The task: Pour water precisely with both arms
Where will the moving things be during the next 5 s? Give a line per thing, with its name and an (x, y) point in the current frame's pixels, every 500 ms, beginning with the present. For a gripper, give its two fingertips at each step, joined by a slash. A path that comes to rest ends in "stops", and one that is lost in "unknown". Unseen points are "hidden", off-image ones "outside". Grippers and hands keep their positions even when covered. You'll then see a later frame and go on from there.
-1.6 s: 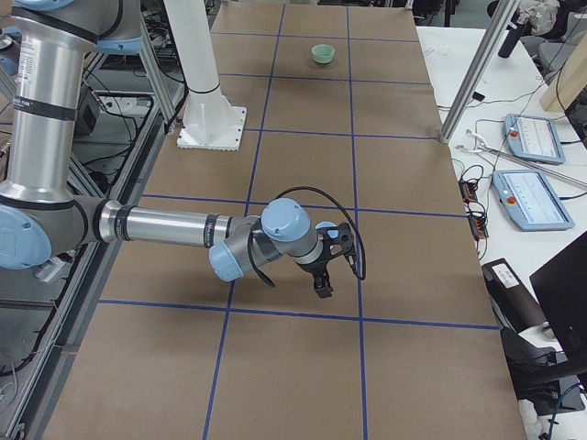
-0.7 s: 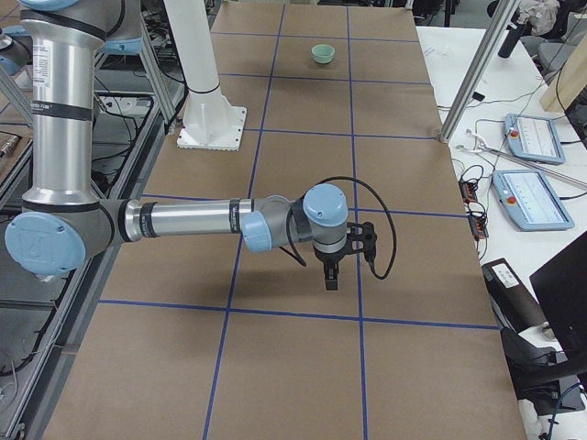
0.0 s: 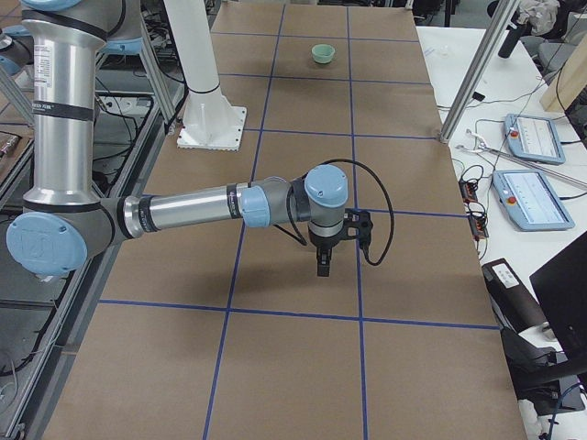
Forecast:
green bowl: (323, 53) (323, 53) (323, 53) (324, 54) (325, 55) (333, 71) (337, 92) (333, 120) (331, 125) stops
robot's left gripper: outside/(321, 2) (326, 16)/(325, 24) (329, 33)/(329, 41) (328, 42)/(327, 49) (327, 49)/(327, 50) (337, 57)/(337, 58) (336, 92)/(336, 93) (331, 117)/(331, 117) stops

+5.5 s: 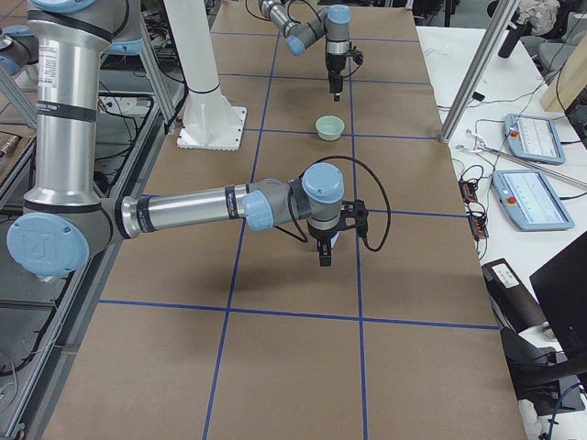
robot's left gripper: (333, 94)/(337, 102) (331, 71)/(332, 79) (333, 61)/(333, 70) (336, 53)/(333, 63) stops
robot's right gripper: (322, 231)/(324, 261) (316, 220)/(324, 246) (314, 209)/(327, 232) (312, 224)/(326, 247) (310, 224)/(324, 245) (308, 230)/(323, 250) (312, 231)/(327, 250) (316, 225)/(332, 243) (318, 228)/(333, 247) (320, 227)/(335, 245) (325, 225)/(336, 238)

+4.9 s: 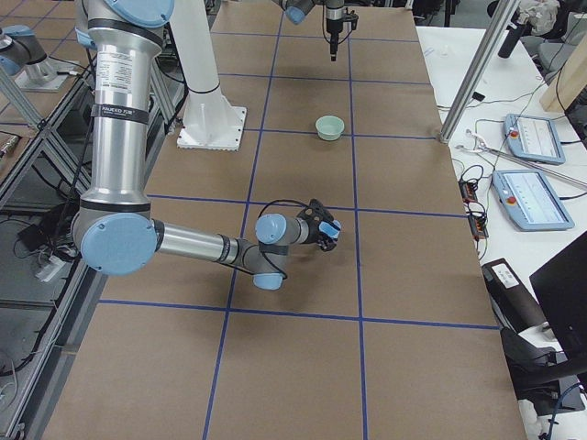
light blue cup: (329, 233) (338, 199) (346, 166) (335, 151) (325, 135) (320, 124) (324, 123) stops
robot's left gripper: (336, 51)/(334, 61) (337, 51)/(335, 60) (340, 46)/(338, 56) (343, 36)/(340, 46) stops
robot's right gripper: (323, 226)/(336, 240) (335, 197)/(346, 210) (342, 159)/(352, 169) (327, 128)/(336, 134) (315, 125)/(325, 128) (317, 125)/(326, 125) (321, 125)/(330, 123) (326, 126)/(336, 122) stops

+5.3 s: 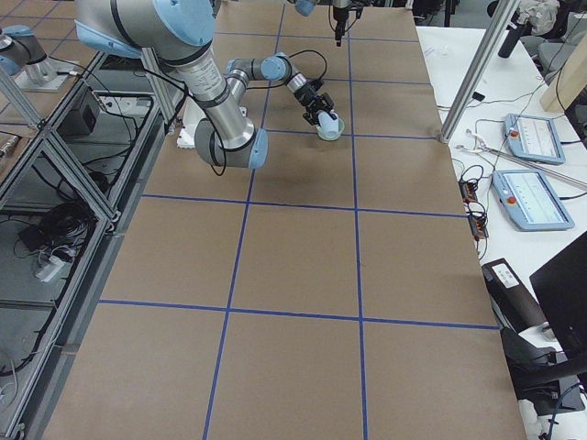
light blue cup: (327, 122) (327, 127) (328, 134) (340, 167) (330, 211) (323, 238) (319, 236) (316, 235) (312, 238) (310, 242) (309, 244)
robot's right gripper: (326, 130)/(336, 121) (325, 123)/(333, 118) (329, 132)/(335, 135) (339, 165)/(344, 174) (327, 211)/(331, 226) (323, 233)/(327, 250) (318, 227)/(323, 242) (313, 229)/(318, 245) (311, 232)/(315, 248) (310, 233)/(314, 251) (309, 227)/(314, 250)

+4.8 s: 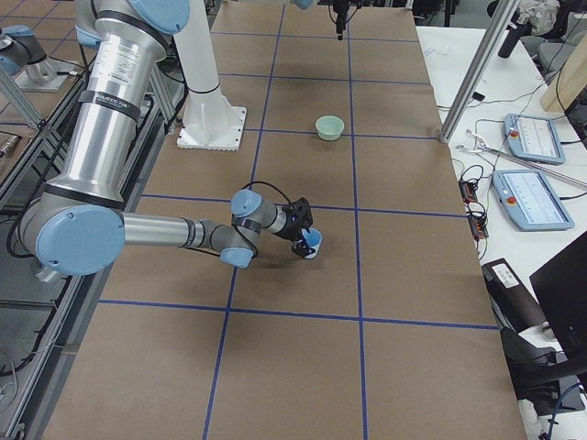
green bowl: (330, 127) (330, 127) (330, 127) (330, 127) (330, 127) (330, 127) (330, 127) (336, 115) (338, 91) (331, 62) (328, 55)
robot's left gripper: (344, 30)/(341, 40) (344, 33)/(342, 42) (338, 52)/(338, 61) (332, 83)/(333, 92) (331, 104)/(332, 114) (330, 110)/(332, 119) (329, 116)/(330, 121) (332, 116)/(332, 116) (338, 85)/(338, 85) (331, 50)/(331, 50) (327, 42)/(327, 42)
robot's right gripper: (309, 229)/(314, 251) (307, 227)/(313, 249) (310, 229)/(316, 253) (319, 234)/(326, 260) (329, 241)/(339, 268) (330, 242)/(341, 269) (330, 241)/(341, 268) (331, 238)/(342, 265) (331, 239)/(342, 266) (335, 239)/(346, 266) (337, 239)/(347, 266)

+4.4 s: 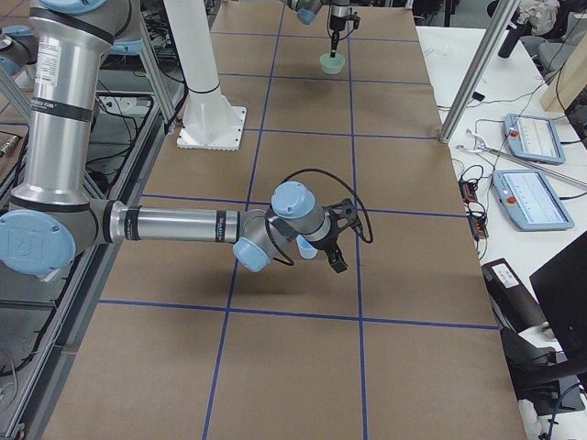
green bowl: (332, 63) (329, 57) (325, 50) stops
robot's left gripper: (333, 57)/(333, 57) (327, 42)/(327, 42) (326, 43)/(326, 43) (325, 43)/(325, 43) (329, 37)/(328, 42) (341, 13)/(339, 19) outside outside outside outside outside
robot's right gripper: (334, 239)/(344, 266) (337, 239)/(347, 266) (336, 239)/(347, 266) (336, 239)/(347, 266) (342, 235)/(351, 262) (351, 231)/(357, 259) (344, 242)/(349, 271) (338, 253)/(342, 283) (340, 254)/(343, 284) (332, 257)/(334, 288) (323, 266)/(325, 298)

